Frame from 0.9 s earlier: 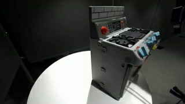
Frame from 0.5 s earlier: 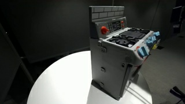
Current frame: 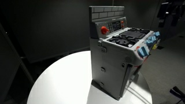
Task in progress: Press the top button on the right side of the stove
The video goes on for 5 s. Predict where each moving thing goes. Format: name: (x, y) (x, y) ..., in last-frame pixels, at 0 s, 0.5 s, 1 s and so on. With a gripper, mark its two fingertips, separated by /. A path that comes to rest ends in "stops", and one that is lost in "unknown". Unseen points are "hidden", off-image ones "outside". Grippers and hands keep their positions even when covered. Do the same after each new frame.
black robot gripper: (160, 27)/(173, 26) (144, 22)/(155, 21) (137, 22)/(148, 21) (131, 22)/(142, 22) (125, 23)/(136, 22) (124, 23)/(134, 22) (124, 23)/(134, 22) (128, 23)/(139, 22) (138, 23)/(148, 22) (147, 22)/(158, 21) (153, 22)/(164, 20)

